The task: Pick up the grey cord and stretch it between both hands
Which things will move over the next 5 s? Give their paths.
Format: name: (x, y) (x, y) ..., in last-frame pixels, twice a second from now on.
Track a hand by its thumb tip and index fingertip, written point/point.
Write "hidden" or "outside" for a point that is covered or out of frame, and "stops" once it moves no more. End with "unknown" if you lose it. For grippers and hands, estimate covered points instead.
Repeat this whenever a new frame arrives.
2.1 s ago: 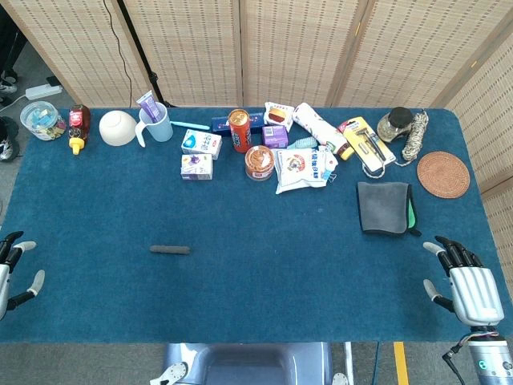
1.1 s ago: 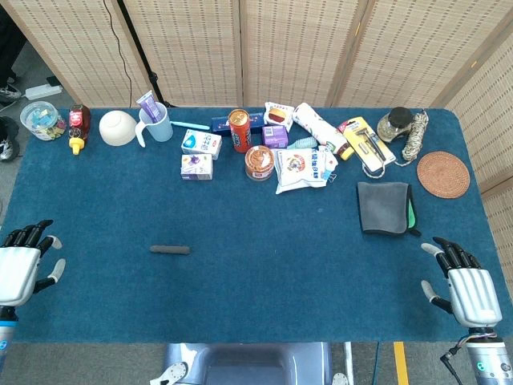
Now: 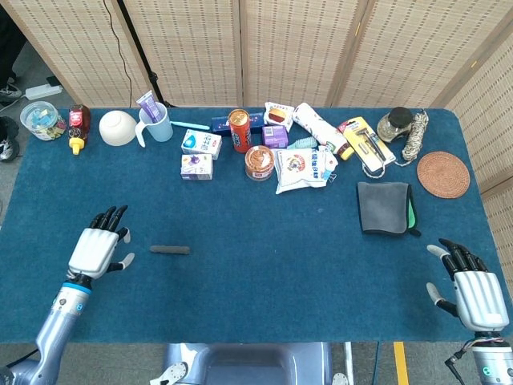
grey cord: (170, 249) (170, 249) (170, 249) (170, 249) (169, 250) (168, 254) (168, 254) (167, 246) (173, 232) (190, 227) (219, 226)
left robot hand: (132, 254)/(127, 241) (145, 253)/(139, 242) (153, 252)/(152, 242) (159, 254)/(159, 244) (159, 253)/(159, 245) (157, 251)/(159, 245) (158, 250)/(161, 244) (155, 241)/(159, 235) (160, 226)/(164, 221) (177, 219)/(182, 215) (206, 218)/(210, 214)
right robot hand: (428, 284)/(428, 246) (434, 286)/(434, 248) (439, 288)/(440, 250) (443, 289)/(444, 252) (443, 289)/(444, 251) (443, 290)/(444, 252) (441, 290)/(441, 252) (423, 279)/(422, 246) (381, 263)/(377, 234) (343, 257)/(337, 233) (321, 249)/(317, 230)

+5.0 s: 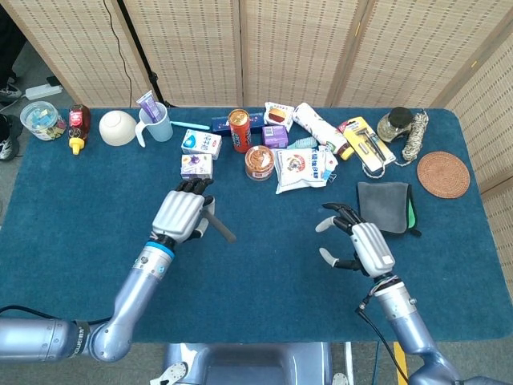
grey cord: (219, 226) (242, 225) (255, 224) (262, 221) (272, 224) (277, 224) (279, 222) (280, 220) stops
left robot hand: (206, 218)/(210, 214) (228, 217)/(232, 213) (241, 215)/(244, 211) (248, 213)/(252, 209) (258, 214)/(261, 211) (263, 215)/(266, 211) (264, 216)/(267, 212) stops
right robot hand: (321, 249)/(317, 230) (310, 245)/(308, 229) (308, 245)/(306, 230) (300, 245)/(299, 230) (293, 244)/(292, 228) (290, 242)/(289, 224) (290, 238)/(289, 219) (291, 234)/(290, 216) (289, 235)/(289, 214) (288, 236)/(288, 211) (290, 232)/(290, 213)

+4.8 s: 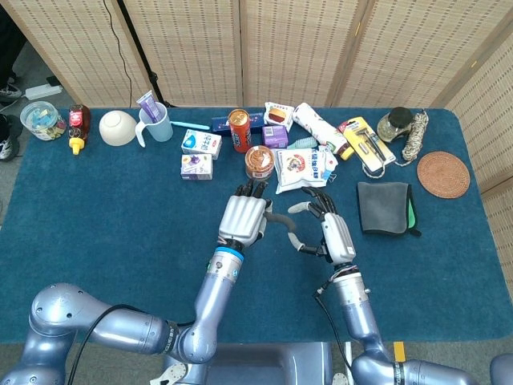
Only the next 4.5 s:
grey cord: (281, 218) (283, 219) (284, 219) (283, 220) (284, 221) (285, 221) (285, 222) (281, 220) (282, 216) (295, 201)
left robot hand: (265, 219)/(269, 214) (267, 220)/(270, 215) (267, 220)/(270, 215) (267, 222)/(271, 216) (267, 222)/(270, 217) (266, 222)/(269, 217) (263, 221)/(267, 217) (252, 215)/(255, 212) (232, 208)/(236, 204) (208, 201)/(212, 197)
right robot hand: (289, 233)/(289, 211) (292, 232)/(291, 216) (293, 231)/(294, 218) (293, 231)/(295, 221) (295, 231)/(297, 221) (297, 229)/(299, 221) (299, 229)/(301, 221) (304, 229)/(307, 223) (314, 228)/(317, 222) (325, 228)/(331, 225)

